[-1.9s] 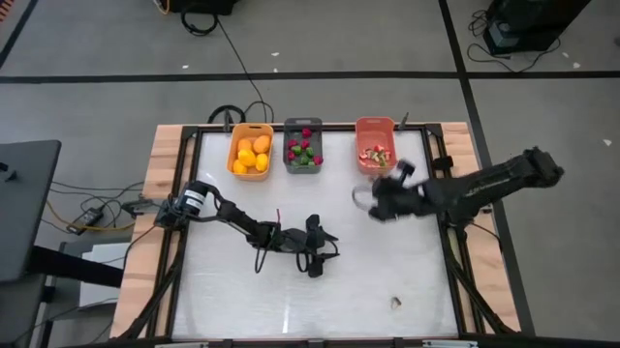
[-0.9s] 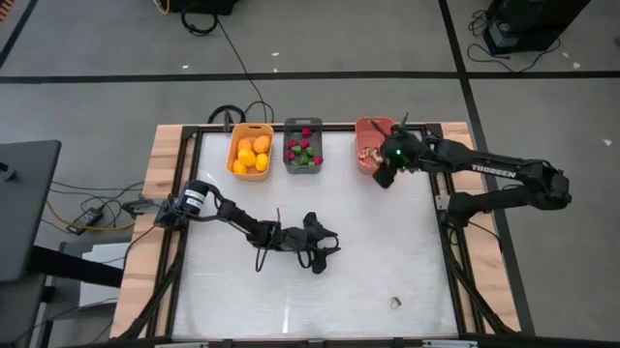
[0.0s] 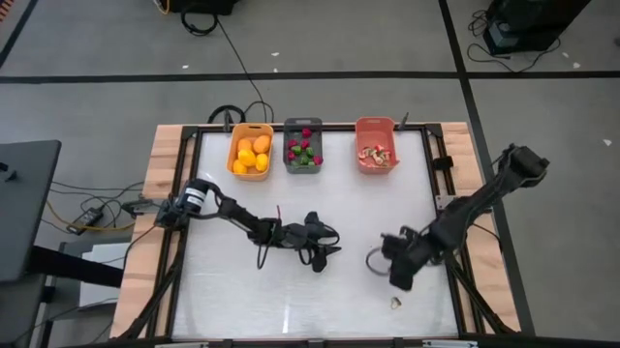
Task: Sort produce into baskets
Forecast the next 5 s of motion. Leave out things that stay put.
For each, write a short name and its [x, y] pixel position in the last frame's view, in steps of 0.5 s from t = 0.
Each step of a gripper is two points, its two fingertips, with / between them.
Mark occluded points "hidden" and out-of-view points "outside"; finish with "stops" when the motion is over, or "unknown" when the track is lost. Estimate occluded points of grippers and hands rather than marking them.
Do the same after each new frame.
small pale produce scrap: [396, 303] hidden hidden hidden hidden hidden hidden [372, 157] stops
robot's left gripper: [339, 236]/[341, 249] [340, 235]/[343, 247] [340, 235]/[343, 248] [342, 239]/[341, 250] [331, 215]/[331, 227] [315, 181]/[317, 193] [289, 171]/[293, 183] [264, 172]/[267, 182] [255, 168]/[256, 172] [249, 168]/[249, 169] [252, 176]/[252, 176]
robot's right gripper: [389, 269]/[392, 258] [398, 303]/[401, 294] [397, 303]/[399, 296] [365, 237]/[366, 236] [374, 163]/[375, 162] [371, 146]/[380, 140] [364, 164]/[367, 155] [369, 186]/[369, 185] [381, 187]/[381, 186] [382, 191]/[382, 191] [385, 191]/[385, 190]

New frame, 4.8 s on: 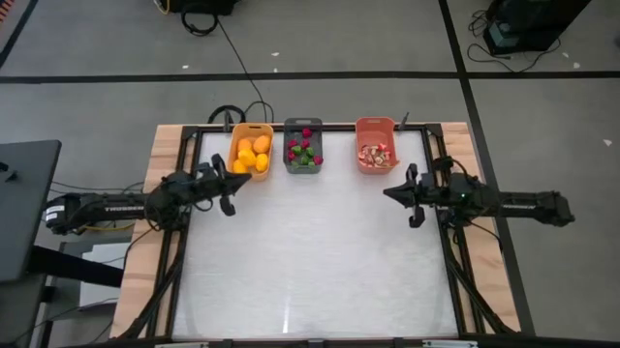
robot's left gripper: [252, 176]/[252, 176] [248, 178]/[248, 178] [242, 175]/[242, 175] [239, 176]/[239, 176] [238, 171]/[238, 171] [239, 173]/[240, 174] [230, 159]/[230, 160] [215, 152]/[215, 152] [218, 152]/[219, 152] [238, 170]/[239, 170] [238, 169]/[239, 170]

